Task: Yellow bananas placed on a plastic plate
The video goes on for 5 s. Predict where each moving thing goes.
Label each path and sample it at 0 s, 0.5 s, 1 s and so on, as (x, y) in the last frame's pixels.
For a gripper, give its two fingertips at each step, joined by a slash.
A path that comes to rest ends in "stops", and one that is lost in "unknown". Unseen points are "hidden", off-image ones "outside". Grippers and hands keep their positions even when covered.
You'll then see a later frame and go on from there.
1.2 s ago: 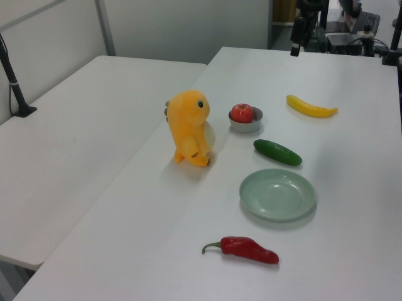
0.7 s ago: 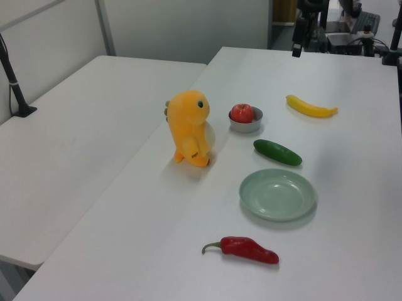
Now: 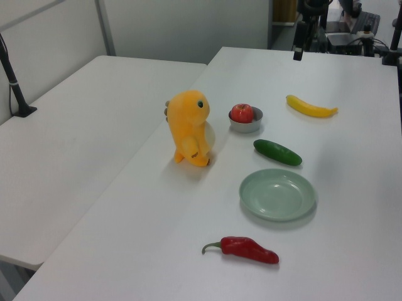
yellow banana: (311, 109) (311, 109) (311, 109) (311, 109) (311, 109) (311, 109) (312, 106) (308, 105) (299, 108) (289, 114) (278, 147)
gripper: (305, 51)/(297, 60) (311, 45)/(302, 54) (314, 68)/(304, 80) (318, 92)/(307, 103) (320, 98)/(309, 109) (319, 105)/(309, 116) (314, 109)/(311, 113) (313, 109)/(310, 113) (297, 107)/(294, 111) (291, 121)/(289, 125) (287, 146)/(286, 152)

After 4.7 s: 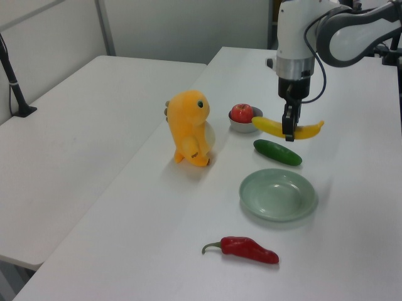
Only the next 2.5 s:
yellow banana: (288, 130) (270, 164) (267, 200) (264, 198) stops
gripper: (291, 136)/(289, 141) (276, 167)/(275, 173) (272, 184)/(271, 200) (267, 170)/(264, 189) (294, 100)/(288, 116) (307, 47)/(296, 60)

